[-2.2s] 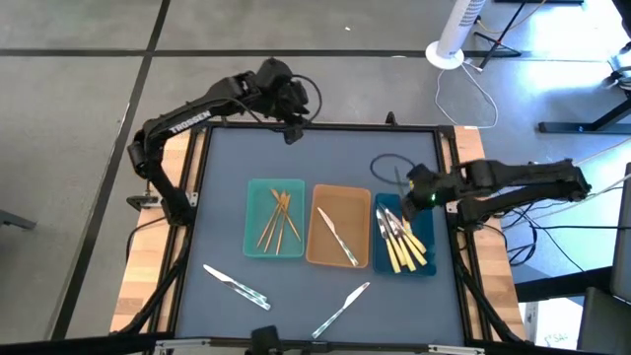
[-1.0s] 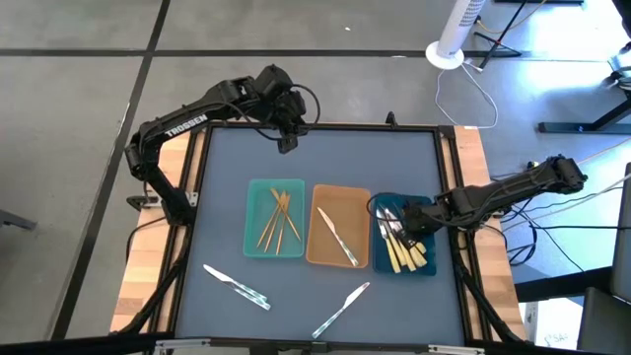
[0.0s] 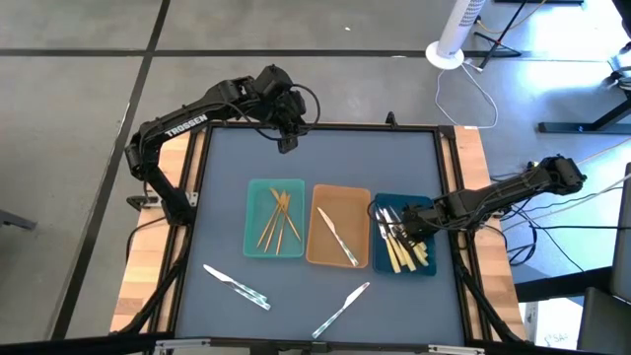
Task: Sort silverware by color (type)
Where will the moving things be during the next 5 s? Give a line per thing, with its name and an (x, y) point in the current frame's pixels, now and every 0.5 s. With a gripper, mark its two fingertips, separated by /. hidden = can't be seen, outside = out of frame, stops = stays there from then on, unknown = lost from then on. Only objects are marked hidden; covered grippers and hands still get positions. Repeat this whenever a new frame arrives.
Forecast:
robot's left gripper: (305, 125)/(306, 134) (305, 125)/(306, 134) (305, 125)/(306, 134) (292, 137)/(293, 147) (268, 168)/(267, 179) (244, 207)/(241, 219) (232, 248)/(229, 259) (232, 274)/(227, 284) (238, 278)/(234, 288) (242, 280)/(238, 290) (243, 280)/(239, 290)

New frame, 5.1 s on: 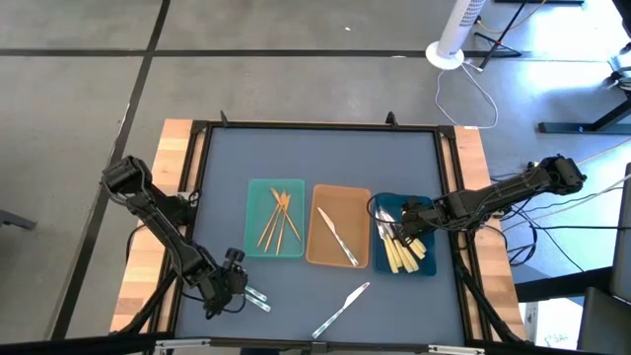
knife with blue-white handle: (235, 283) (235, 283) (235, 283) (235, 283) (235, 282) (240, 283) (246, 284) (259, 269) (274, 251) (287, 237) (293, 238)
robot's left gripper: (243, 280)/(239, 290) (243, 280)/(240, 290) (244, 280)/(241, 290) (243, 277)/(240, 287) (242, 276)/(239, 284) (241, 280)/(241, 282) (249, 287)/(248, 288) (264, 272)/(263, 274) (282, 249)/(281, 250) (292, 238)/(291, 239) (299, 241)/(298, 243)
robot's right gripper: (401, 231)/(405, 229) (401, 231)/(405, 229) (401, 231)/(405, 229) (401, 231)/(405, 229) (401, 231)/(405, 228) (402, 232)/(405, 230) (390, 231)/(393, 228) (364, 228)/(365, 225) (341, 239)/(342, 237) (314, 251)/(315, 249) (308, 253)/(311, 251)

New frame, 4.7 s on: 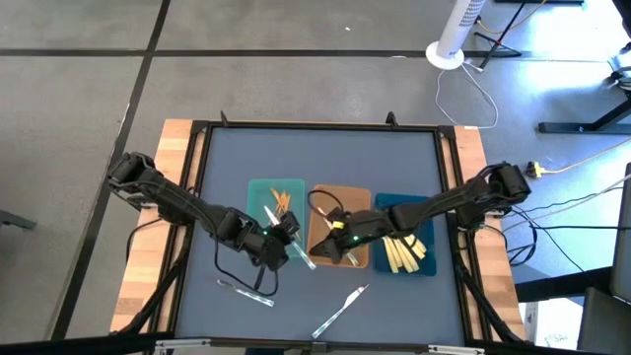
knife with blue-white handle: (290, 238) (295, 238) (299, 237) (302, 233) (302, 232) (301, 230) (322, 228) (336, 227) stops
robot's left gripper: (294, 239)/(293, 240) (301, 242)/(300, 243) (305, 238)/(304, 239) (306, 233)/(305, 234) (307, 233)/(305, 234) (309, 235)/(305, 239) (296, 232)/(293, 238) (270, 238)/(267, 246) (256, 262)/(253, 270) (242, 279)/(238, 287) (239, 282)/(236, 290)
robot's right gripper: (310, 253)/(312, 251) (309, 252)/(311, 250) (311, 256)/(313, 254) (312, 255)/(313, 254) (313, 253)/(313, 252) (313, 249)/(313, 249) (327, 240)/(328, 240) (348, 237)/(348, 237) (353, 237)/(353, 236) (348, 239)/(348, 238) (348, 239)/(349, 238)

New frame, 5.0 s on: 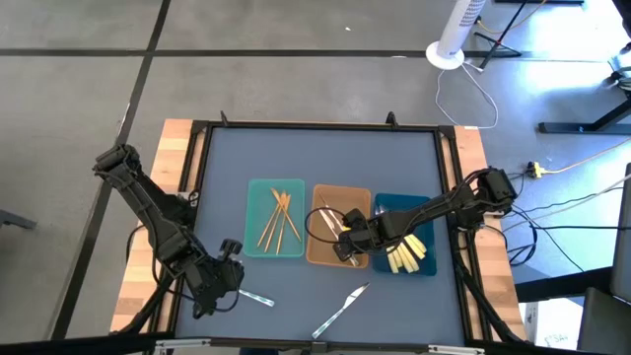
knife with blue-white handle: (246, 293) (246, 293) (246, 293) (246, 293) (246, 293) (246, 293) (246, 293) (246, 293) (244, 289) (250, 281) (259, 268)
robot's left gripper: (240, 281)/(236, 289) (242, 279)/(239, 287) (245, 284)/(242, 292) (247, 282)/(244, 295) (248, 286)/(244, 298) (249, 290)/(245, 301) (249, 288)/(246, 300) (249, 291)/(248, 294) (247, 289)/(246, 290) (253, 285)/(253, 286) (264, 273)/(263, 275)
robot's right gripper: (348, 239)/(349, 238) (348, 239)/(349, 238) (345, 241)/(351, 237) (345, 241)/(351, 237) (344, 243)/(350, 239) (342, 244)/(347, 240) (336, 245)/(341, 240) (331, 245)/(335, 240) (319, 248)/(322, 242) (307, 248)/(310, 242) (306, 252)/(309, 246)

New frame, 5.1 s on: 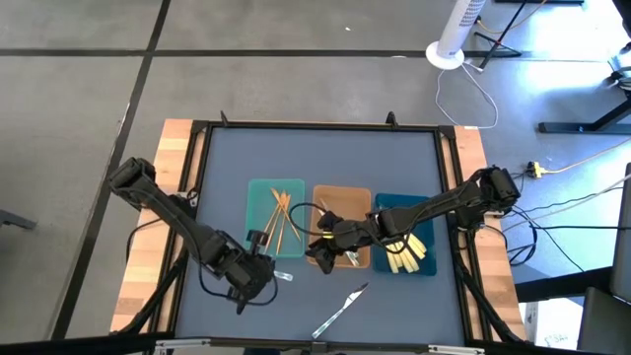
knife with blue-white handle: (260, 265) (271, 249) (277, 240) (284, 230) (290, 221) (287, 221) (286, 222) (291, 221) (304, 216) (332, 211) (338, 220)
robot's left gripper: (264, 270)/(264, 271) (273, 251)/(272, 252) (285, 236)/(284, 237) (295, 234)/(294, 235) (297, 229)/(296, 230) (298, 228)/(296, 230) (301, 228)/(297, 233) (298, 237)/(293, 241) (271, 224)/(268, 230) (248, 216)/(248, 225) (255, 227)/(254, 236)
robot's right gripper: (306, 253)/(309, 247) (299, 258)/(301, 252) (299, 250)/(302, 246) (301, 249)/(304, 244) (301, 249)/(304, 245) (305, 244)/(305, 244) (305, 244)/(305, 244) (308, 241)/(308, 240) (323, 235)/(323, 235) (352, 223)/(352, 223) (354, 234)/(354, 234)

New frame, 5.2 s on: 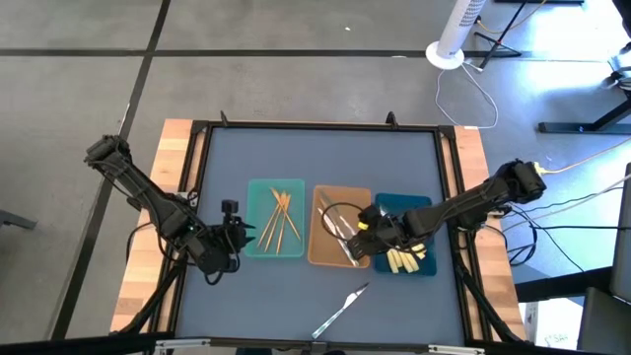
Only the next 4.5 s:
robot's right gripper: (355, 237)/(355, 237) (352, 241)/(352, 240) (349, 244)/(349, 244) (347, 243)/(349, 242) (345, 245)/(350, 241) (338, 243)/(344, 239) (323, 249)/(326, 242) (327, 283)/(326, 274) (345, 318)/(342, 309) (342, 328)/(338, 319)

